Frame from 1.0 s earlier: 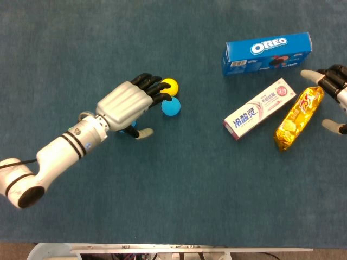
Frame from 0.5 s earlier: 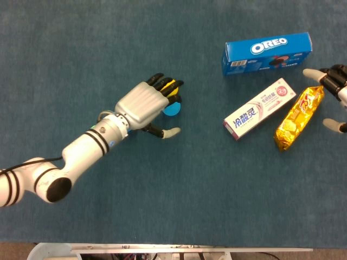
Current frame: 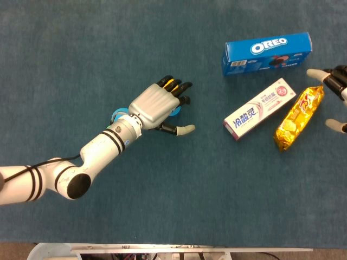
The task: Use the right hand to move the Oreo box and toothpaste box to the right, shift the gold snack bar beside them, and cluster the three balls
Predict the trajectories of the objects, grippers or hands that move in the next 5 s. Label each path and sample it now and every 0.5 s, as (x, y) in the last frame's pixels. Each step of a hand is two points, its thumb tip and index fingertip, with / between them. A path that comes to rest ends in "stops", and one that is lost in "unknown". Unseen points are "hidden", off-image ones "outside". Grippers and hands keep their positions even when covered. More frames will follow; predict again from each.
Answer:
yellow ball: (169, 88) (169, 88) (169, 88) (169, 88) (169, 88) (168, 88) (162, 92) (154, 96) (154, 96) (153, 97) (146, 101)
small blue ball: (171, 106) (171, 106) (160, 106) (153, 105) (153, 105) (153, 107) (151, 109) (151, 120) (153, 122) stops
left robot hand: (194, 127)/(189, 103) (192, 127)/(184, 103) (174, 123)/(166, 99) (172, 117)/(163, 93) (187, 110)/(178, 88) (192, 101)/(180, 81) (182, 103)/(169, 82) (163, 106)/(150, 83) (166, 102)/(154, 79) (172, 111)/(160, 88) (160, 113)/(147, 90)
right robot hand: (326, 122)/(307, 72) (327, 122)/(309, 72) (327, 123)/(308, 72) (326, 125)/(307, 74) (328, 126)/(310, 75) (332, 125)/(315, 73) (333, 124)/(318, 72) (330, 125)/(314, 73) (330, 126)/(314, 74) (334, 126)/(320, 73) (331, 126)/(316, 74)

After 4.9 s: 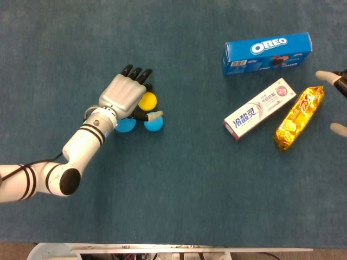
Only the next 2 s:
yellow ball: (147, 101) (140, 104) stops
left robot hand: (163, 113)/(150, 89) (149, 116)/(136, 92) (132, 104)/(123, 77) (77, 105)/(81, 63) (45, 122)/(38, 80)

